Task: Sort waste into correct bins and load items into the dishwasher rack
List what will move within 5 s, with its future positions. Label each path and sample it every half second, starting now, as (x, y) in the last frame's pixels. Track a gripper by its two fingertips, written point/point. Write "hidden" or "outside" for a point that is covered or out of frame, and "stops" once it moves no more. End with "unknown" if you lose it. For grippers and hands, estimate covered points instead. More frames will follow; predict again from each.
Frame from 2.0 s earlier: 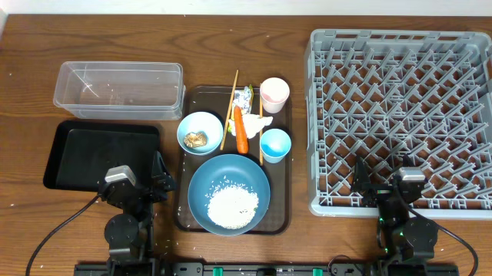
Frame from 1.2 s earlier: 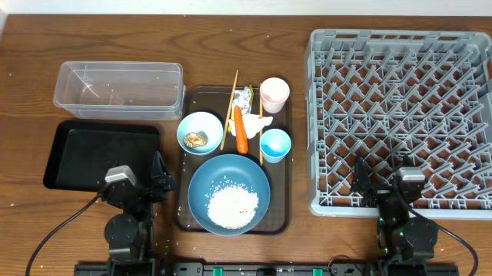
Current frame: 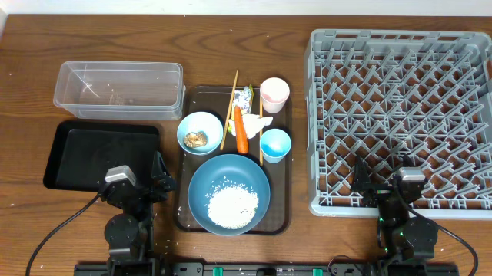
robot's left gripper: (121, 161)/(159, 153) (121, 161)/(159, 153) (122, 161)/(160, 153) (127, 156)/(165, 149) (124, 113)/(165, 106) (169, 104)/(210, 112) (204, 121)/(236, 128) (217, 138)/(229, 140) (218, 136)/(226, 137) (220, 136)/(226, 137) (223, 138)/(224, 138)
robot's right gripper: (359, 156)/(401, 156) (360, 156)/(401, 156) (370, 152)/(413, 156) (370, 146)/(416, 147) (373, 106)/(424, 98) (356, 87)/(399, 77) (349, 92)/(382, 84) (351, 93)/(378, 87) stops

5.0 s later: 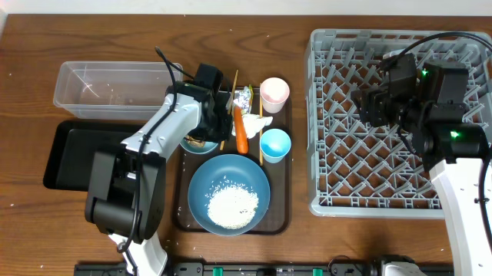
small light blue bowl: (200, 133) (201, 124) (153, 129) (112, 122) (102, 122) (98, 119) (90, 123) (87, 129) (90, 135) (95, 141) (100, 146)
brown food scrap: (195, 140) (199, 133) (151, 134) (112, 128) hidden hidden hidden hidden hidden hidden (105, 144)
robot's left gripper: (223, 138)/(224, 138) (219, 121)/(220, 121) (162, 115)/(163, 115) (109, 108)/(109, 108) (96, 112)/(96, 111) (91, 105)/(91, 104) (73, 116)/(72, 115) (76, 120)/(76, 120) (51, 129)/(51, 129) (50, 141)/(50, 141) (92, 134)/(92, 134)

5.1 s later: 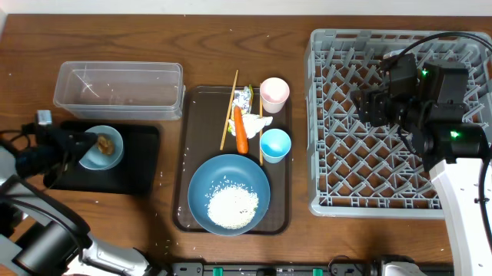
small light blue bowl: (101, 147) (99, 149) (101, 149) (101, 149) (101, 148) (103, 146) (105, 143) (100, 142) (94, 144) (100, 145) (99, 132)
brown food scrap: (105, 144) hidden (109, 143) hidden hidden hidden (106, 146) hidden hidden (111, 169) (112, 169)
robot's left gripper: (97, 136)/(98, 134) (134, 145)/(138, 143) (100, 144)/(122, 134) (108, 148)/(127, 142) (117, 152)/(131, 148) (126, 159)/(127, 159) (130, 142)/(130, 141) (105, 121)/(106, 121) (103, 137)/(103, 137) (105, 138)/(105, 138) (105, 129)/(105, 129)

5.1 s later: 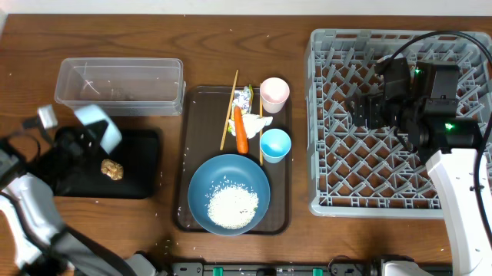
small light blue bowl: (98, 128) (138, 99) (190, 86) hidden hidden hidden hidden (202, 120) stops
robot's left gripper: (107, 119)/(107, 119) (165, 98)/(166, 98) (217, 94)/(218, 94) (225, 118)/(226, 118) (215, 121)/(230, 128) (209, 120)/(226, 127) (213, 124)/(231, 133) (232, 138)/(251, 150) (245, 166)/(264, 182) (262, 189)/(283, 203) (258, 198)/(273, 207)
robot's right gripper: (347, 100)/(379, 94) (347, 100)/(379, 94) (346, 105)/(377, 99) (346, 106)/(377, 100) (345, 107)/(377, 100) (343, 106)/(379, 100) (342, 112)/(378, 107) stops

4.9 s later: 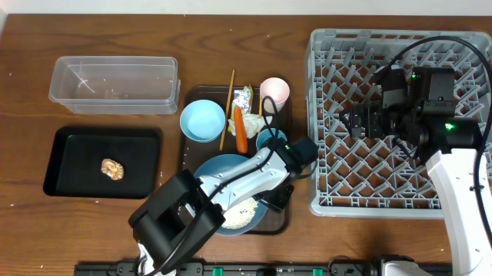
large blue plate: (229, 195) (223, 182) (214, 176) (180, 138) (147, 127) (125, 125) (106, 126) (86, 126) (74, 127) (73, 133) (72, 134)
white rice: (232, 206) (227, 196) (218, 190) (187, 155) (154, 146) (131, 144) (111, 152) (98, 163) (94, 166) stops
robot's left gripper: (257, 198)/(274, 208) (262, 202)/(262, 203) (248, 196)/(248, 196) (221, 140)/(221, 140) (173, 110)/(174, 109) (141, 105)/(142, 105) (114, 115)/(114, 114) (96, 115)/(97, 115) (69, 116)/(69, 115) (67, 124)/(67, 124) (69, 126)/(69, 126)

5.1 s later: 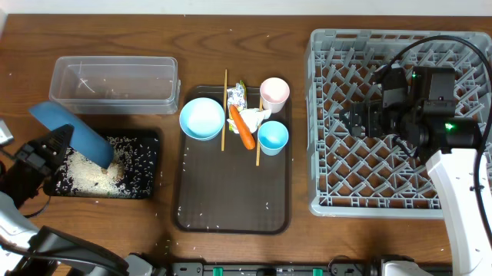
small light blue bowl: (202, 119) (202, 119) (202, 119) (202, 119) (202, 112) (202, 104) stops
large blue plate: (72, 134) (65, 129) (109, 109) (169, 130) (194, 149) (207, 160) (213, 168) (215, 173) stops
robot's left gripper: (69, 126)/(69, 126) (64, 123)/(65, 123) (108, 103)/(108, 103) (199, 136)/(199, 137) (238, 174)/(239, 174) (240, 185)/(241, 186) (241, 189)/(256, 201) (239, 164)/(270, 183) (238, 121)/(271, 136) (183, 115)/(221, 118) (122, 131)/(159, 115)
robot's right gripper: (342, 112)/(378, 107) (342, 112)/(378, 107) (342, 114)/(378, 108) (342, 114)/(378, 109) (342, 114)/(378, 109) (342, 114)/(378, 108) (342, 112)/(378, 106) (336, 94)/(371, 88) (336, 91)/(369, 86) (292, 95)/(323, 86) (227, 137)/(253, 121)

